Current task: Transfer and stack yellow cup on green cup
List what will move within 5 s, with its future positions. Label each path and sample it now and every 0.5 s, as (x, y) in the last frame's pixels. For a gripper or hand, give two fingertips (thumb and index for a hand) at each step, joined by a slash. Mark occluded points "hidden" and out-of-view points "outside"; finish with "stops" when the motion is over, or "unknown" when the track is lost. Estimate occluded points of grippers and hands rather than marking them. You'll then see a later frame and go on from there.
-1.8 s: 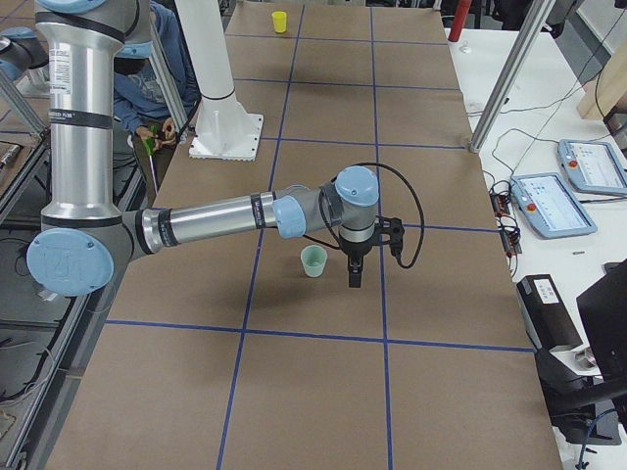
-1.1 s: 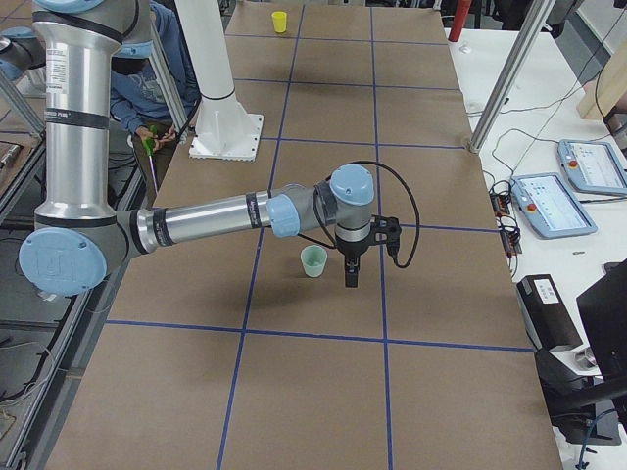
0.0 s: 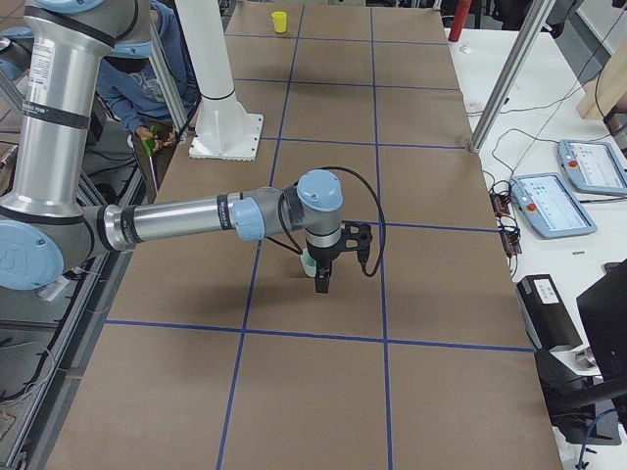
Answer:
human hand on the right: (165, 135)/(160, 143) (165, 136)/(163, 145) (166, 138)/(166, 147) (169, 137)/(170, 145) (170, 136)/(172, 143) (165, 134)/(169, 141) (168, 135)/(171, 142) (171, 135)/(174, 142) stops
robot's left gripper: outside/(339, 0) outside (334, 1)/(344, 7) (324, 17)/(338, 24) (305, 22)/(321, 27) (288, 23)/(304, 26) (280, 23)/(296, 23) (273, 25)/(289, 25) stops
robot's right gripper: (329, 258)/(325, 289) (328, 264)/(324, 295) (332, 261)/(330, 292) (334, 254)/(335, 285) (333, 244)/(333, 273) (333, 246)/(333, 275) (331, 250)/(331, 279) (329, 250)/(328, 279) stops

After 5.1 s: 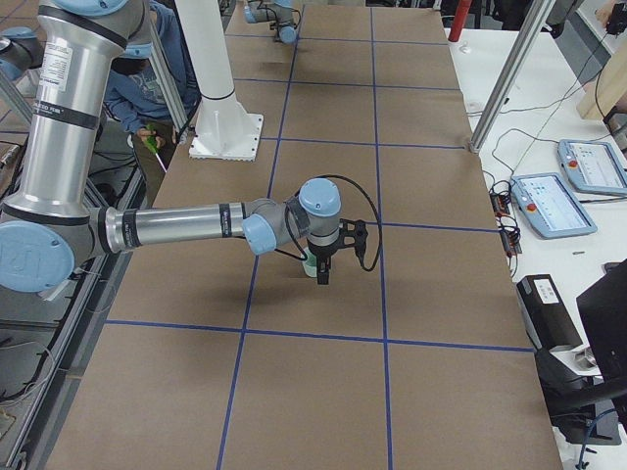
yellow cup: hidden hidden hidden hidden (382, 48) (385, 55) (390, 65) hidden hidden hidden hidden
human hand on the left: (153, 133)/(151, 141) (152, 131)/(149, 140) (154, 130)/(153, 143) (151, 133)/(151, 146) (148, 135)/(149, 149) (146, 139)/(148, 151) (145, 143)/(148, 153) (144, 143)/(145, 152) (142, 142)/(142, 151) (141, 141)/(140, 149) (150, 141)/(151, 152)
robot's left gripper: (273, 21)/(286, 21) (273, 11)/(284, 12) (297, 7)/(307, 11) (335, 18)/(344, 25) (371, 39)/(374, 48) (394, 65)/(392, 73) (398, 69)/(392, 76) (380, 95)/(371, 102) (369, 109)/(356, 115) (364, 116)/(349, 120) (353, 117)/(337, 119)
robot's right gripper: (326, 250)/(325, 279) (326, 245)/(326, 275) (330, 239)/(330, 269) (330, 234)/(329, 263) (333, 229)/(333, 257) (339, 222)/(341, 251) (350, 208)/(350, 236) (359, 193)/(360, 220) (363, 170)/(363, 196) (356, 135)/(356, 160) (348, 110)/(345, 134)

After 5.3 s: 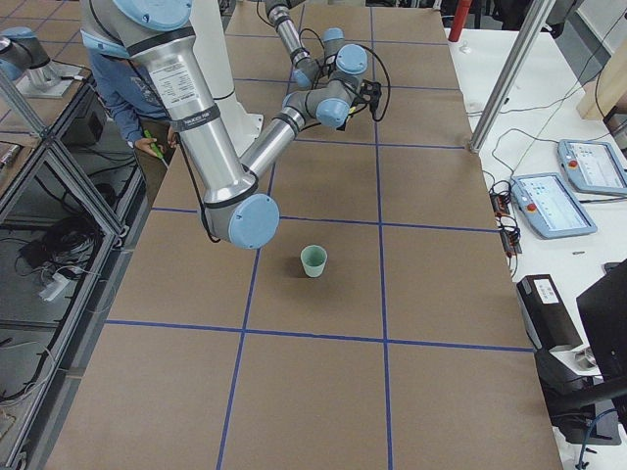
robot's left gripper: (350, 117)/(334, 118) (348, 117)/(332, 118) (344, 119)/(328, 120) (343, 118)/(327, 119) (340, 119)/(324, 120) (336, 121)/(320, 121) (333, 123)/(316, 122) (331, 124)/(315, 123) (333, 122)/(313, 122) (336, 118)/(313, 118) (335, 113)/(312, 113)
robot's right gripper: (344, 103)/(340, 127) (336, 104)/(333, 127) (333, 105)/(331, 127) (334, 107)/(331, 129) (334, 108)/(331, 129) (331, 110)/(329, 128) (330, 112)/(328, 125) (328, 115)/(328, 120) (328, 115)/(328, 120) (332, 120)/(332, 121) (341, 129)/(340, 130)

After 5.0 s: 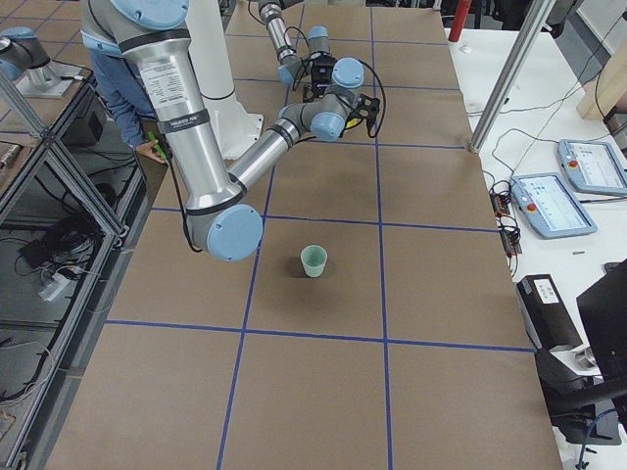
yellow cup: (352, 117) (341, 159) (331, 201) (323, 232) (321, 239) (320, 246) (319, 248) (317, 253) (313, 258) stops
robot's left gripper: (335, 113)/(312, 113) (350, 107)/(329, 111) (357, 103)/(337, 108) (358, 102)/(338, 108) (359, 101)/(339, 107) (359, 101)/(339, 107) (359, 101)/(339, 107) (360, 100)/(341, 106) (360, 100)/(341, 106) (365, 96)/(347, 104) (392, 76)/(379, 87)
robot's right gripper: (341, 129)/(340, 131) (345, 171)/(344, 173) (328, 219)/(327, 220) (320, 241)/(319, 242) (318, 250)/(318, 251) (317, 252)/(316, 254) (316, 253)/(315, 255) (316, 254)/(315, 255) (318, 247)/(310, 261) (322, 243)/(315, 257) (339, 231)/(327, 256)

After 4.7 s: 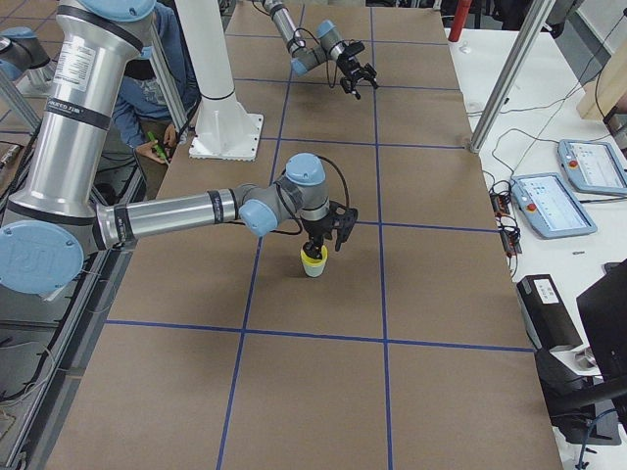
robot's left gripper: (376, 88)/(360, 98) (401, 62)/(390, 72) (398, 23)/(394, 29) outside/(390, 2) outside outside outside stops
robot's right gripper: (328, 239)/(320, 256) (344, 232)/(334, 259) (346, 252)/(339, 282) (359, 256)/(357, 287) (364, 247)/(368, 278) (365, 244)/(369, 274) (358, 250)/(361, 281) (361, 252)/(363, 283) (356, 257)/(358, 288) (355, 254)/(357, 285) (359, 247)/(359, 278)

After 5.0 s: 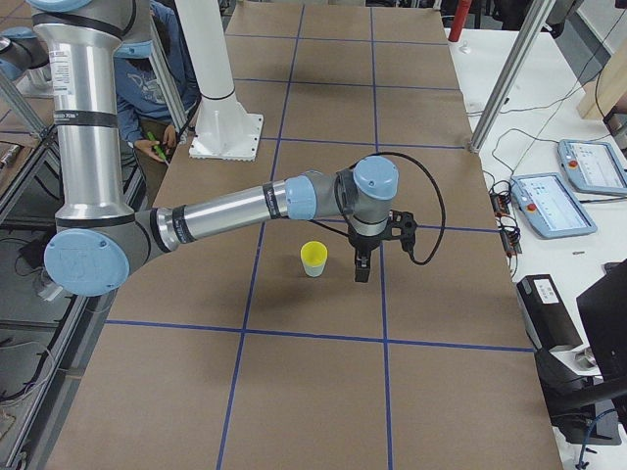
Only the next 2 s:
human hand on the left: (158, 143)/(162, 160) (161, 141)/(159, 156) (160, 140)/(156, 153) (157, 140)/(152, 151) (155, 140)/(149, 150)

